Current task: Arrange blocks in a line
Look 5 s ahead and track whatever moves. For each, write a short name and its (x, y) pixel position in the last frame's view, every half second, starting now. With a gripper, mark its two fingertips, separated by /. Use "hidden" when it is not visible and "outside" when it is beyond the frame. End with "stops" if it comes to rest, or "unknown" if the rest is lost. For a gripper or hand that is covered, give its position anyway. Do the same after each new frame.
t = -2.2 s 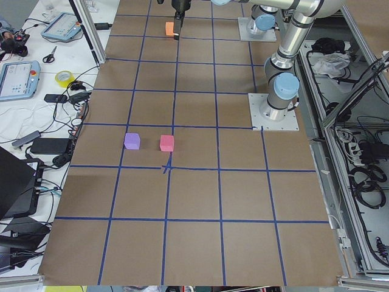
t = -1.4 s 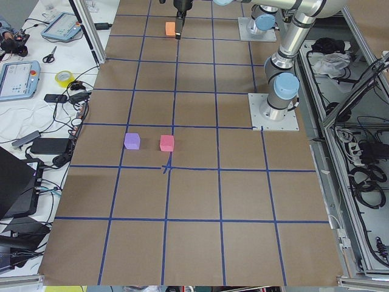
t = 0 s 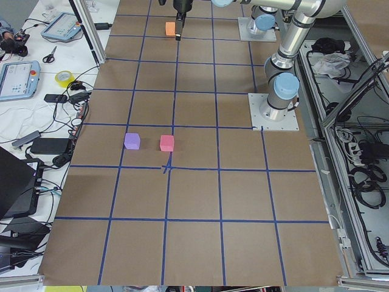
orange block: (171, 29) (171, 29) (171, 29) (171, 29) (171, 29) (171, 29) (170, 27) (168, 25) (164, 33) (162, 46) (159, 59)
robot's right gripper: outside outside (178, 3)/outside (171, 17)/(171, 10) (169, 27)/(170, 20) (169, 32)/(170, 24) (169, 33)/(170, 27) (167, 30)/(168, 25) (161, 36)/(162, 31) (156, 52)/(157, 47) (156, 65)/(157, 60)

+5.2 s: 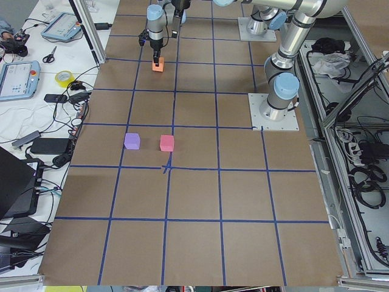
orange block: (158, 64) (158, 65) (158, 65) (158, 65) (158, 65) (158, 65) (158, 65) (155, 66) (153, 68) (150, 69) (147, 91)
robot's left gripper: (174, 38)/(177, 27) (175, 39)/(177, 28) (175, 41)/(178, 29) (176, 42)/(179, 30) (171, 46)/(172, 34) (161, 53)/(161, 42) (158, 62)/(158, 51) (155, 67)/(156, 56) (154, 70)/(155, 60) (147, 71)/(147, 65) (138, 88)/(136, 82)
robot's right gripper: (157, 68)/(158, 62) (157, 68)/(159, 60) (158, 54)/(160, 45) (164, 25)/(164, 16) (175, 4)/outside (176, 2)/outside outside outside outside stops

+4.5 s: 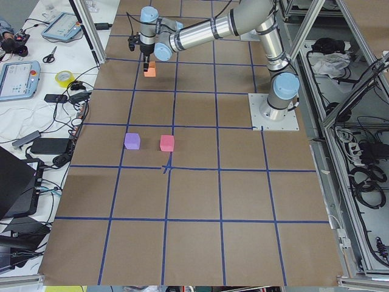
orange block: (150, 69) (146, 93) (144, 116) (147, 133) (146, 138) (147, 140) (148, 140) (149, 140) (151, 142) stops
robot's left gripper: (146, 71)/(146, 66) (138, 90)/(136, 84) (139, 121)/(136, 114) (142, 138)/(141, 130) (140, 143)/(140, 135) (140, 143)/(141, 136) (142, 143)/(143, 136) (143, 144)/(144, 136) (144, 145)/(145, 137) (146, 147)/(147, 139) (148, 147)/(149, 136)

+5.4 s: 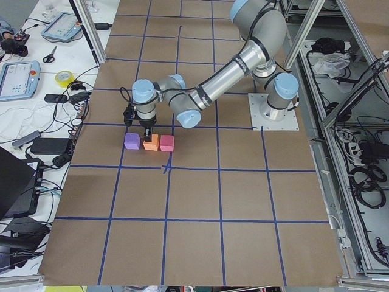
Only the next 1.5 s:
robot's left gripper: (150, 141)/(151, 129) (166, 106)/(167, 93) (178, 58)/(178, 47) (181, 40)/(181, 30)

